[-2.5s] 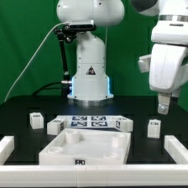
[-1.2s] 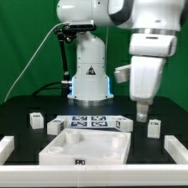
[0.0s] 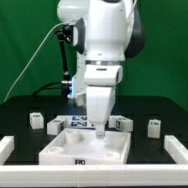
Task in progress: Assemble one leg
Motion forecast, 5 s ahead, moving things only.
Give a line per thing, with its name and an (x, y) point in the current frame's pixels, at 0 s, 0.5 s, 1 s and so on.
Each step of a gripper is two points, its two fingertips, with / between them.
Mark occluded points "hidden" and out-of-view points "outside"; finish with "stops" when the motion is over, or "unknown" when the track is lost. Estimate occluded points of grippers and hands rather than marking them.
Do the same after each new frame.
white square tabletop: (89, 150) (89, 150) (89, 150) (90, 151) (95, 152) (104, 153) (120, 153) (135, 153) stops
gripper: (99, 138)/(103, 130) (100, 144)/(104, 134) (101, 141)/(103, 138) (102, 140)/(102, 139) (101, 141)/(101, 140) (105, 142)/(104, 141) (127, 142)/(127, 141) (135, 142)/(134, 140) (138, 146)/(132, 136) (138, 146)/(132, 135) (140, 121)/(137, 115)

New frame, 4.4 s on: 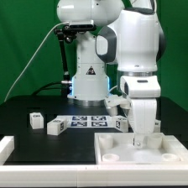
gripper: (138, 146)/(132, 136) (140, 125)/(137, 118) (137, 121)/(139, 115) (135, 120)/(152, 115) (138, 120)/(163, 117) (142, 119)/(169, 118) (143, 119)/(170, 119) (137, 122)/(163, 123) (139, 119)/(165, 121) (143, 125)/(168, 127) (141, 129)/(167, 131)

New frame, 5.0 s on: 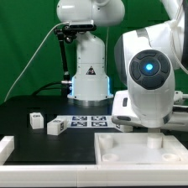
white table leg with tags: (154, 128) (154, 128) (154, 122) (154, 113) (157, 113) (166, 110) (182, 106) (184, 107) (181, 109) (176, 113) (175, 124)
gripper: (141, 129)/(167, 131) (148, 130)/(160, 131) (148, 129)/(160, 130) (150, 103)/(162, 103) (150, 112)/(163, 112) (160, 102)/(173, 101) (178, 97)/outside (179, 97)/outside (172, 98)/(184, 97) (171, 101)/(184, 100) (171, 112)/(184, 112)

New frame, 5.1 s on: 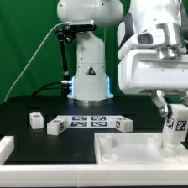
white table leg with tags: (175, 127) (174, 132) (174, 134) (172, 137) stops
gripper: (170, 115)/(183, 115) (168, 119)/(181, 119) (169, 122)/(182, 122) (165, 128)/(178, 128) (163, 130)/(177, 129) (155, 130)/(184, 129) (157, 118)/(186, 118) (155, 130)/(183, 127) (155, 129)/(184, 124) (163, 128)/(176, 126) (163, 128)/(177, 126)

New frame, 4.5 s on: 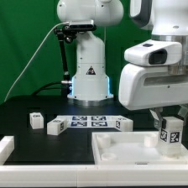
gripper: (163, 128)/(176, 126) (163, 128)/(177, 126) (164, 127)/(180, 128) (168, 126)/(181, 130) (160, 124)/outside (157, 126)/outside (158, 130)/outside (165, 129)/(182, 128) (164, 129)/(180, 128) (163, 128)/(178, 131) (165, 128)/(175, 132)

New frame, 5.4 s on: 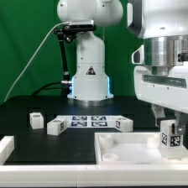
gripper: (164, 128)/(175, 132) (156, 128)/outside (157, 130)/outside (153, 131)/(186, 131) (163, 131)/(179, 131) (164, 131)/(178, 133) (168, 131)/(176, 135) (166, 130)/(177, 136) (158, 130)/outside (154, 132)/outside (153, 133)/outside

